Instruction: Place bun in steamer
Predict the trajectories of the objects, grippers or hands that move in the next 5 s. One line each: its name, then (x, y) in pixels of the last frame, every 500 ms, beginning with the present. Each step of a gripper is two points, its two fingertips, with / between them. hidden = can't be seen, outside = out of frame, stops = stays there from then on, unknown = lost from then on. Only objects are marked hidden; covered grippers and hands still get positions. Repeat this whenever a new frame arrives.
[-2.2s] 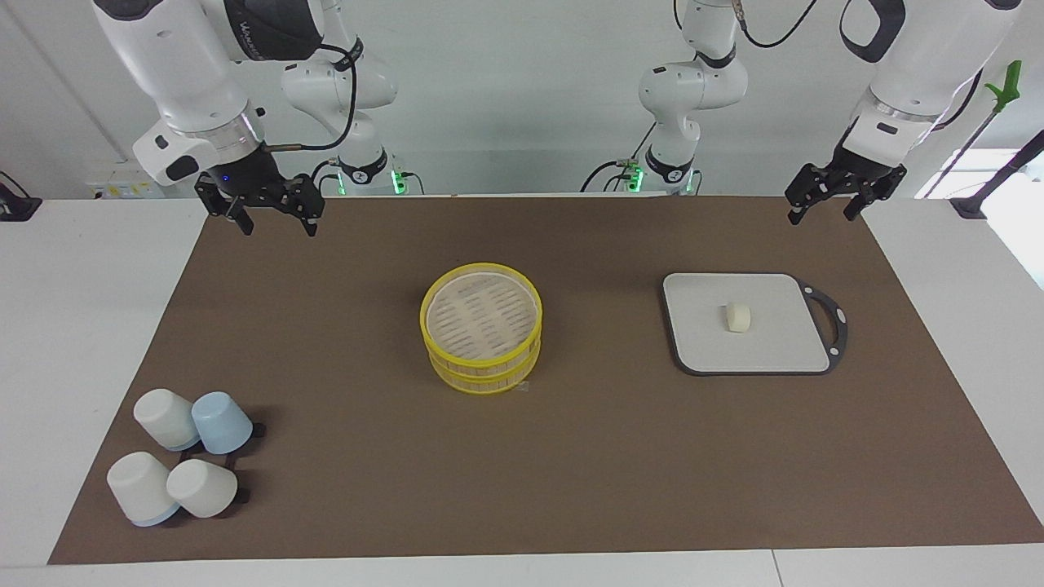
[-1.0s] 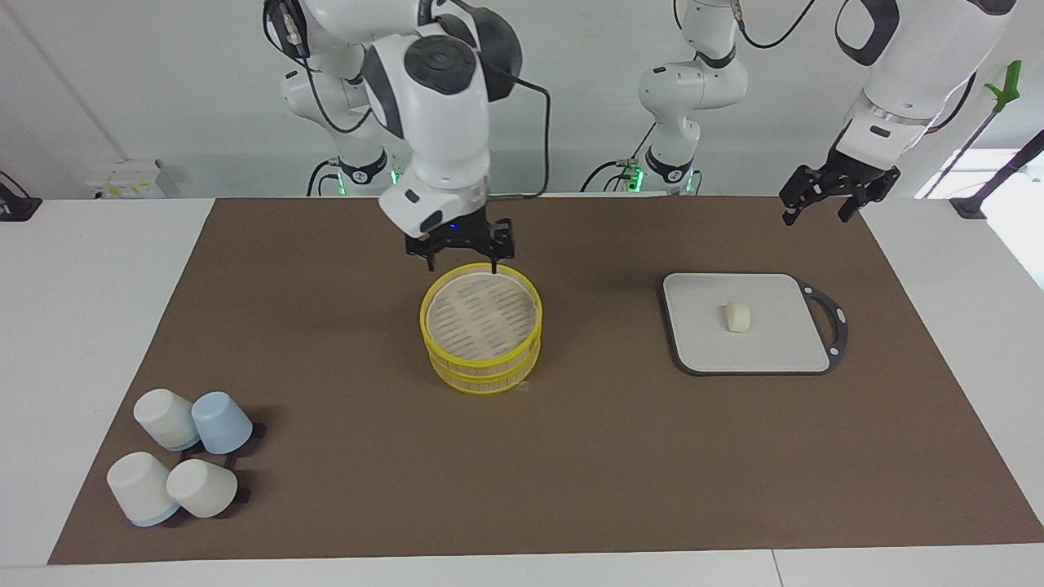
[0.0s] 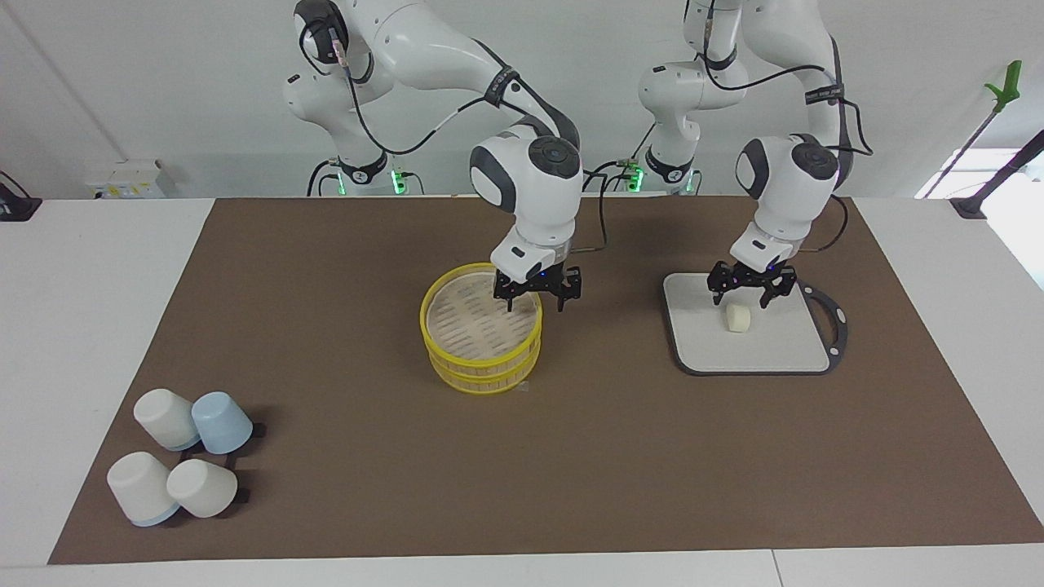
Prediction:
yellow-rimmed steamer lid: (481, 320) (481, 320) (475, 311) (431, 301) (305, 291) (191, 286) (193, 292) (196, 289) (194, 289) (193, 289) (216, 287)
small white bun: (737, 316) (737, 316) (735, 318) (739, 314) (711, 301) (600, 296) (498, 309) (491, 339) (500, 337) (484, 341) (460, 349)
robot's left gripper: (718, 303)/(761, 306) (713, 316)/(755, 321) (715, 318)/(750, 322) (730, 320)/(736, 321) (716, 296)/(721, 296) (588, 291)/(593, 290) (491, 311)/(496, 311) (484, 341)/(491, 341) (471, 340)/(506, 336) (468, 333)/(514, 327) (486, 328)/(532, 319)
robot's right gripper: (511, 310)/(558, 310) (521, 315)/(554, 315) (536, 315)/(540, 315) (514, 290)/(518, 290) (377, 275)/(382, 275) (255, 256)/(260, 255) (263, 268)/(268, 267) (265, 264)/(269, 264) (265, 264)/(269, 264) (262, 264)/(267, 263) (283, 266)/(288, 265)

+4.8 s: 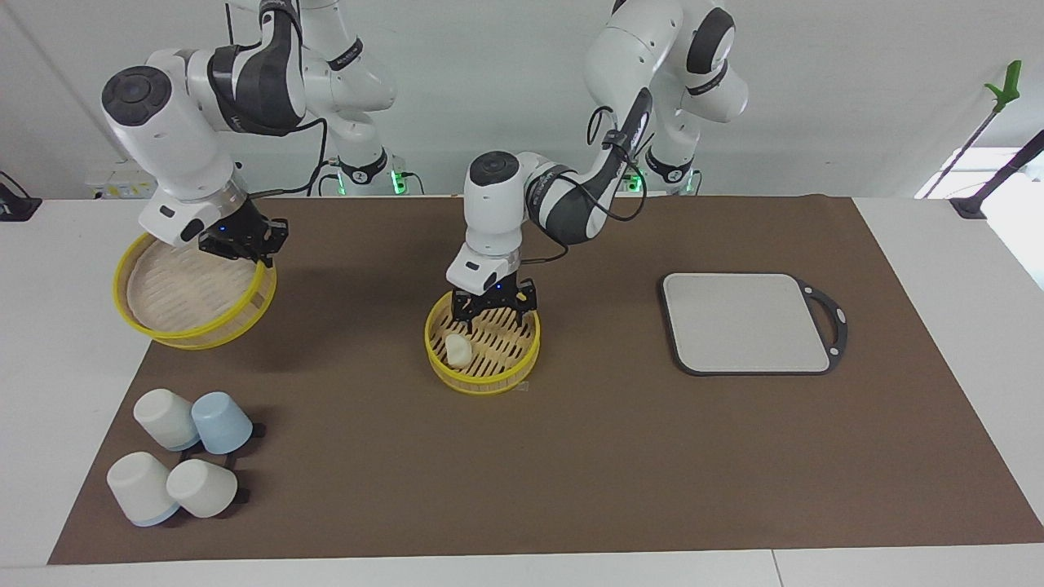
yellow-rimmed steamer lid: (194, 289) (252, 286) (368, 300) (464, 313) (474, 323) (478, 327) (479, 325) stops
robot's left gripper: (471, 332)/(516, 325) (543, 307)/(592, 296) (702, 272)/(755, 263) (780, 245)/(835, 242) (774, 232)/(828, 231) (775, 229)/(828, 228) (779, 229)/(832, 227) stops
robot's right gripper: (265, 265)/(269, 264) (322, 266)/(326, 265) (451, 286)/(455, 286) (527, 308)/(531, 307) (538, 323)/(541, 323) (535, 323)/(539, 323) (535, 322)/(539, 321) (535, 322)/(541, 322) (538, 319)/(542, 319) (538, 316)/(543, 316) (500, 318)/(533, 320)

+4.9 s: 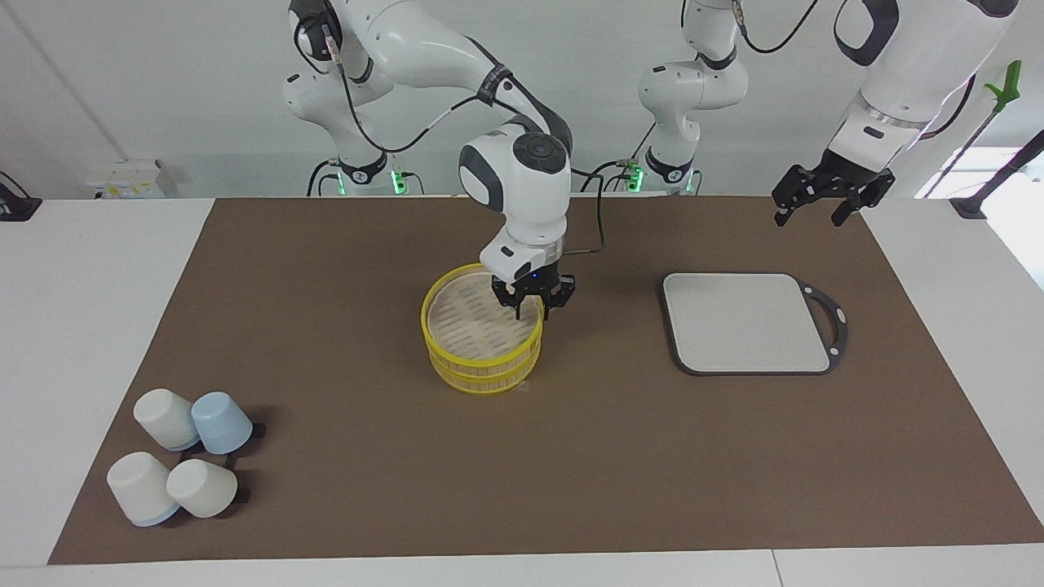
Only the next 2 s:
robot's right gripper: (520, 318)/(544, 318) (370, 286)/(425, 294) (273, 252)/(331, 257) (261, 242)/(317, 247) (236, 250)/(291, 253)

